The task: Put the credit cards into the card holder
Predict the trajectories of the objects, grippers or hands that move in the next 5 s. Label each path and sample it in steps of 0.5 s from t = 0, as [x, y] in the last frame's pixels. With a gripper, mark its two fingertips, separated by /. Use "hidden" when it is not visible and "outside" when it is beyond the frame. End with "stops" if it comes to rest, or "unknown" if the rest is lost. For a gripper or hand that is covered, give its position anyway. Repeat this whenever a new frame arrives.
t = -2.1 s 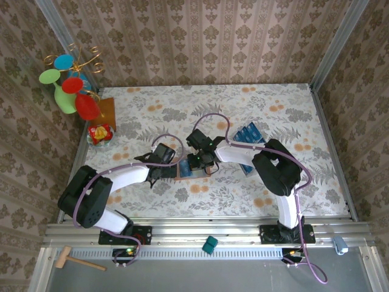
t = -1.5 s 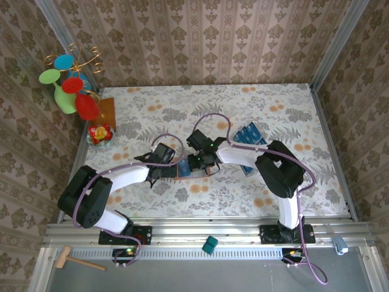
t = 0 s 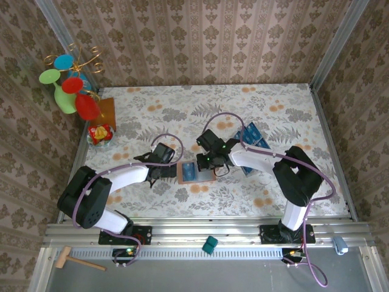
robot's left gripper: [149, 168]/[170, 168] [150, 168]/[170, 169] [150, 168]/[171, 169] [151, 168]/[172, 168] [152, 168]/[172, 168] [150, 167]/[171, 167] [146, 165]/[167, 164] [156, 167]/[177, 168] [163, 165]/[183, 168] [164, 166]/[185, 169] [170, 165]/[191, 169]
robot's right gripper: [201, 165]/[202, 165] [195, 166]/[196, 166] [196, 169]/[196, 169] [194, 169]/[194, 169] [190, 169]/[191, 169] [189, 168]/[190, 168] [197, 159]/[204, 159] [204, 161]/[208, 161] [204, 163]/[206, 163] [201, 166]/[202, 166] [200, 167]/[201, 167]

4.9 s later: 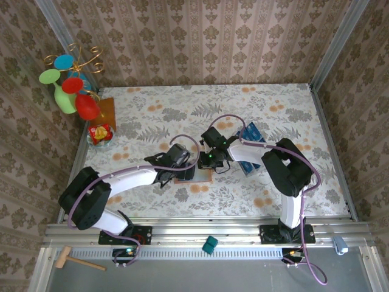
robot's left gripper: [169, 165]/[189, 169] [172, 168]/[192, 172] [170, 169]/[190, 173] [170, 170]/[190, 173] [170, 170]/[190, 173] [164, 163]/[185, 166] [148, 166]/[169, 165] [149, 168]/[169, 166] [151, 167]/[171, 165] [157, 162]/[177, 162] [158, 162]/[178, 164]
robot's right gripper: [200, 167]/[201, 167] [200, 167]/[201, 167] [196, 164]/[203, 164] [196, 164]/[203, 164] [192, 165]/[200, 166] [190, 164]/[198, 165] [175, 162]/[186, 163] [175, 167]/[186, 168] [181, 160]/[193, 161] [195, 163]/[195, 163] [195, 166]/[196, 166]

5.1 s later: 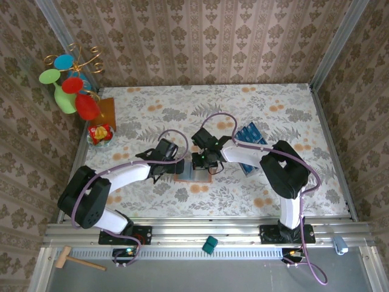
blue credit card: [245, 165] [245, 165] [245, 165] [245, 165] [245, 165] [245, 165] [245, 165] [245, 165] [244, 164] [242, 162] [230, 157]
robot's left gripper: [158, 162]/[179, 164] [156, 167]/[177, 170] [153, 167]/[174, 169] [150, 164]/[171, 165] [152, 164]/[173, 165] stops
robot's right gripper: [196, 167]/[196, 167] [198, 170]/[198, 170] [199, 169]/[199, 169] [213, 154]/[219, 154] [241, 157]/[250, 155] [244, 163]/[252, 161] [247, 164]/[250, 163] [245, 165]/[249, 164] [244, 164]/[248, 163] [245, 163]/[246, 163] [242, 152]/[242, 152]

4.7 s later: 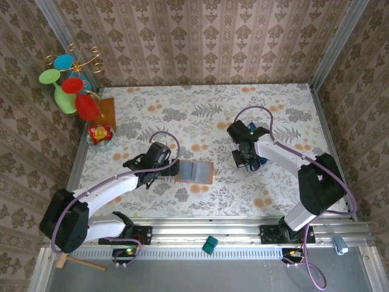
blue credit card: [241, 162] [224, 155] [200, 164] [197, 170] [203, 169] [205, 167] [205, 167] [205, 167] [202, 165] [197, 165] [195, 165]
robot's left gripper: [153, 163]/[174, 164] [153, 163]/[174, 164] [153, 164]/[174, 165] [155, 163]/[176, 164] [159, 160]/[180, 163] [164, 160]/[184, 164] [164, 164]/[184, 168] [162, 165]/[182, 169] [159, 166]/[180, 169] stops
robot's right gripper: [245, 161]/[245, 161] [235, 150]/[236, 150] [197, 166]/[198, 165] [199, 170]/[199, 170] [206, 167]/[207, 167] [208, 166]/[208, 166] [208, 166]/[208, 166] [208, 166]/[208, 166] [204, 165]/[204, 165] [200, 165]/[200, 166] [199, 166]/[199, 166]

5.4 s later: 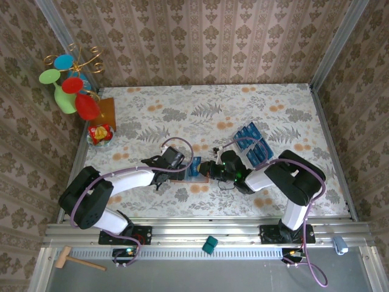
blue credit card: [194, 167] [194, 168] [193, 170] [193, 170] [193, 171] [192, 171] [190, 171] [187, 171] stops
robot's left gripper: [158, 167]/[179, 169] [158, 167]/[179, 169] [158, 167]/[179, 170] [158, 167]/[179, 170] [158, 167]/[179, 170] [158, 167]/[179, 170] [158, 167]/[178, 170] [157, 167]/[178, 170] [146, 166]/[168, 166] [143, 172]/[164, 171] [141, 175]/[162, 172]
robot's right gripper: [198, 167]/[198, 168] [198, 168]/[198, 169] [197, 171]/[197, 171] [197, 172]/[197, 172] [196, 172]/[196, 172] [194, 172]/[195, 173] [194, 173]/[194, 173] [190, 172]/[191, 173] [184, 169]/[191, 172] [181, 168]/[193, 171] [186, 165]/[198, 165]

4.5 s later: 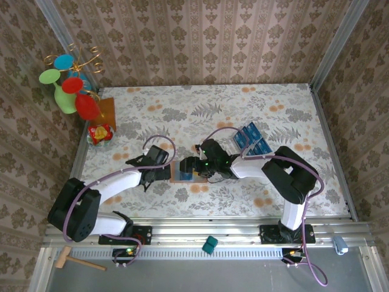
robot's right gripper: [181, 168]/[193, 171] [186, 165]/[198, 165] [198, 169]/[200, 168] [193, 170]/[195, 170] [189, 169]/[192, 169] [185, 170]/[187, 170] [187, 171]/[191, 170] [195, 172]/[199, 172] [202, 169]/[205, 169] [194, 160]/[197, 160] [193, 163]/[196, 163]

